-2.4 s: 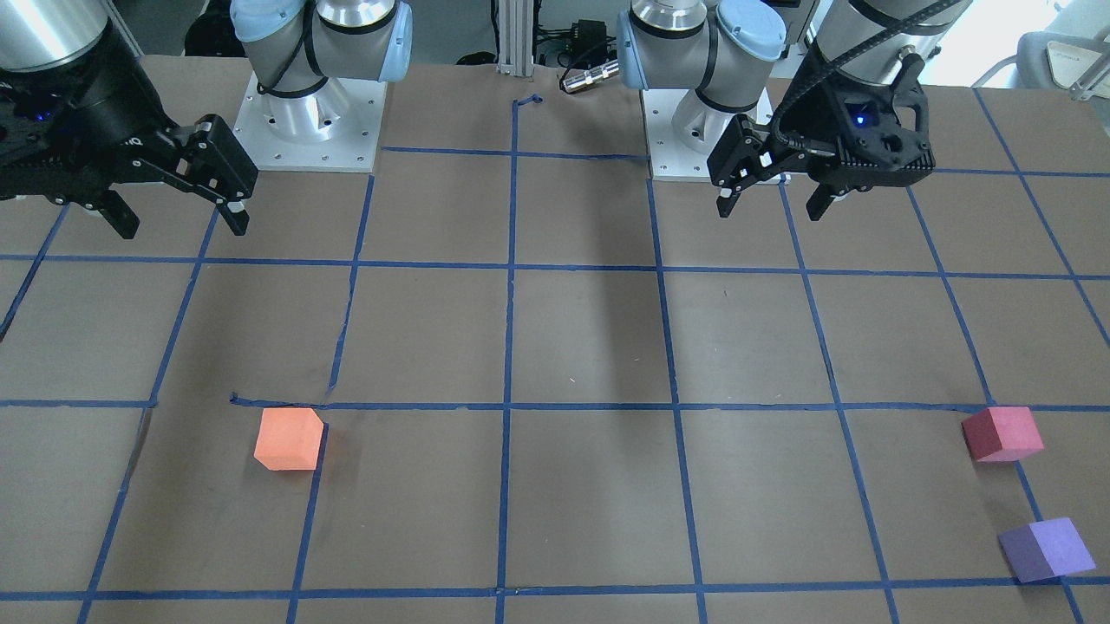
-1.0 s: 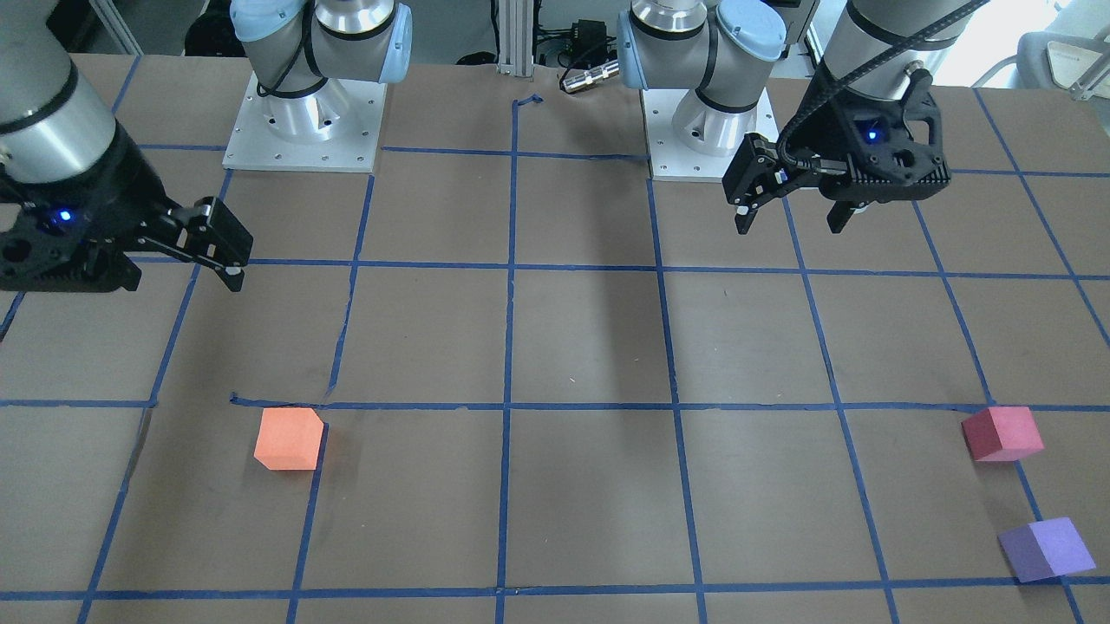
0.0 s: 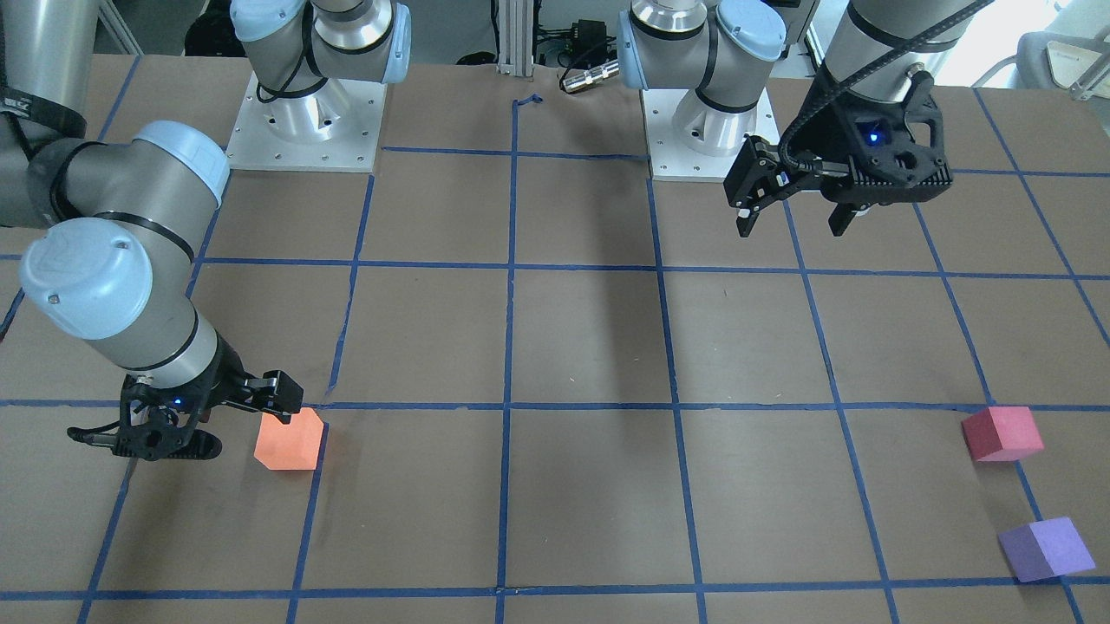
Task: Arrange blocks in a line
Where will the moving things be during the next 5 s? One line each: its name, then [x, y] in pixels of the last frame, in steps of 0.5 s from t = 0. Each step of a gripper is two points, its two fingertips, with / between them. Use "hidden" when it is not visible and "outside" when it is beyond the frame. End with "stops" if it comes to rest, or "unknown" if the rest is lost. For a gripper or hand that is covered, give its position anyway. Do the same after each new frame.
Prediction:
orange block: [288, 439] [288, 439] [288, 439] [288, 439] [357, 443] [459, 449] [523, 443] stops
robot's left gripper: [828, 230]/[745, 232] [830, 231]/[746, 233] [831, 229]/[747, 232] [833, 229]/[749, 232] [833, 229]/[749, 231] [833, 229]/[749, 232] [833, 230]/[749, 232] [833, 231]/[749, 233] [834, 233]/[749, 235] [826, 243]/[743, 245] [769, 326]/[688, 323]
robot's right gripper: [286, 416]/[211, 414] [300, 435]/[228, 433] [311, 441]/[242, 441] [307, 456]/[259, 455] [337, 468]/[297, 467] [476, 465]/[437, 465] [552, 456]/[515, 456] [550, 455]/[513, 457] [555, 452]/[505, 455] [554, 448]/[482, 451] [398, 389]/[313, 391]

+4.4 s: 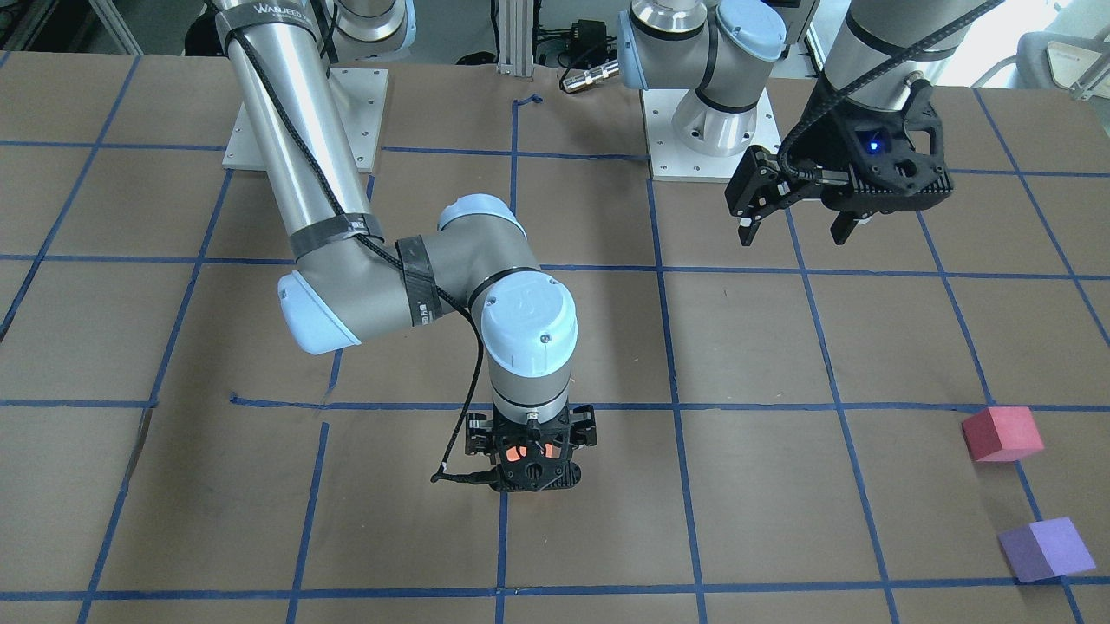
orange block: [529, 442] [529, 442] [529, 442] [529, 442] [529, 442] [529, 442] [533, 443] [616, 454] [745, 471] [870, 477] [983, 473]
robot's left gripper: [828, 241]/[745, 242] [786, 314]/[704, 311] [662, 398]/[586, 393] [579, 448]/[507, 440] [568, 454]/[501, 445] [568, 449]/[503, 442] [559, 441]/[515, 438] [566, 437]/[530, 436] [691, 455]/[655, 461] [909, 466]/[875, 476] [1050, 463]/[1013, 467]
robot's right gripper: [560, 449]/[490, 453] [416, 403]/[332, 402] [316, 311]/[216, 322] [282, 296]/[180, 304] [288, 276]/[189, 284] [293, 266]/[195, 275] [294, 265]/[197, 273] stops

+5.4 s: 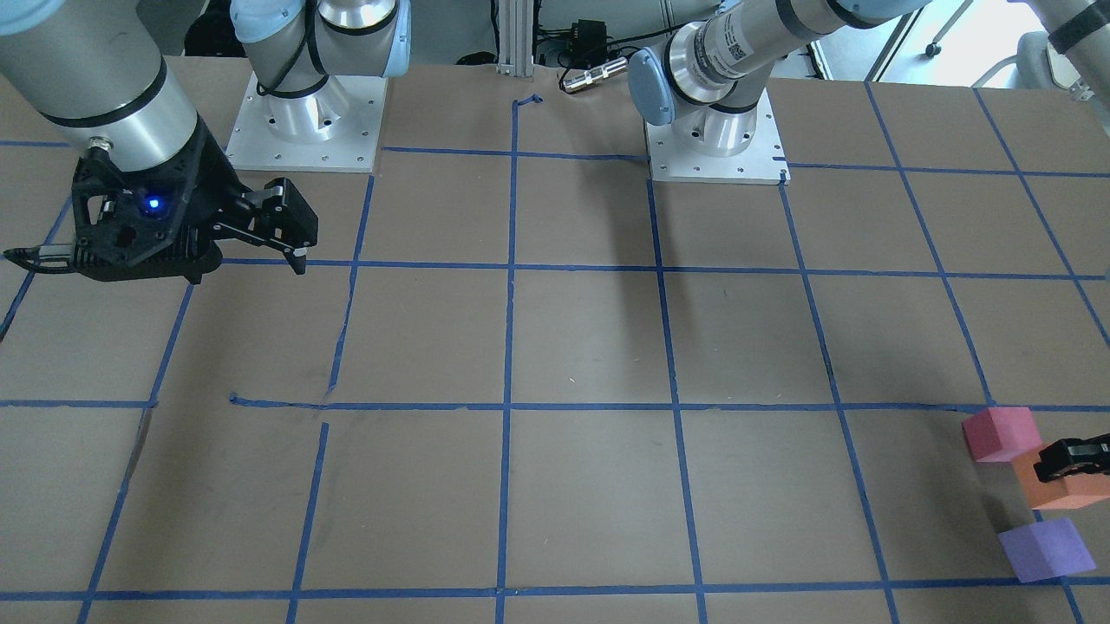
orange block: [1061, 477] [1055, 483] [1043, 486] [1033, 489] [1027, 491] stops
robot's left gripper: [1079, 470]/[1042, 472] [1073, 475]/[1039, 477] [1060, 477]/[1026, 478] [1048, 485]/[1015, 487] [1040, 487]/[1008, 488] [1038, 488]/[1005, 489] [1037, 489]/[1004, 490] [1066, 486]/[1008, 487] [1105, 453]/[1033, 453] [1092, 359]/[1014, 355] [1043, 261]/[962, 262]

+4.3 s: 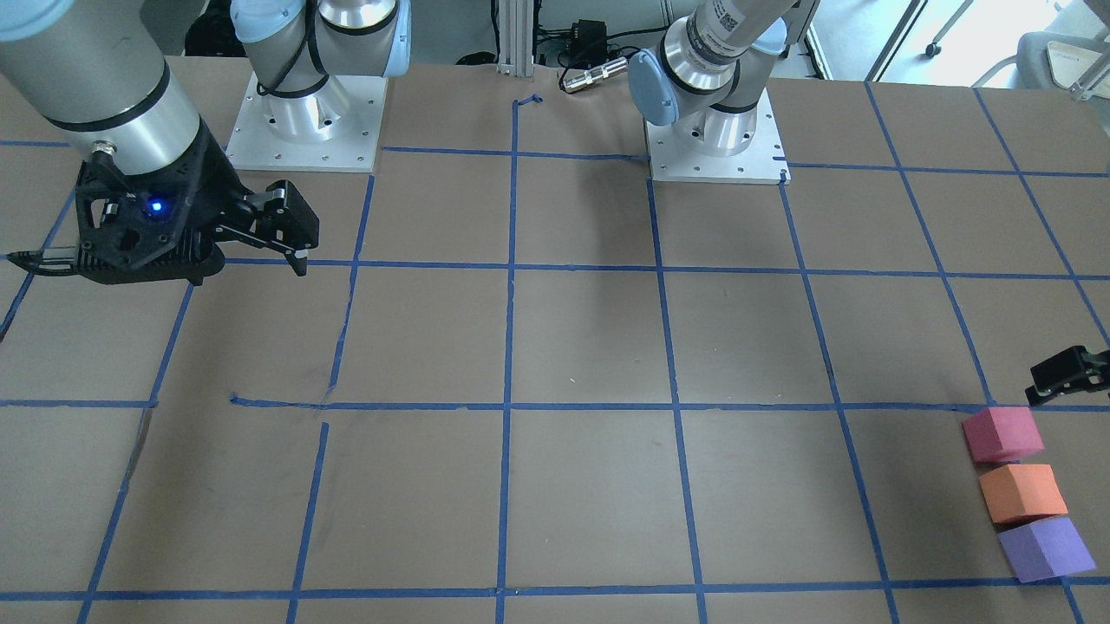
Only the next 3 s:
robot's left gripper: [1107, 401]/[1031, 399] [1064, 295]/[984, 293] [978, 233]/[897, 242] [855, 203]/[774, 216] [814, 214]/[730, 220] stops

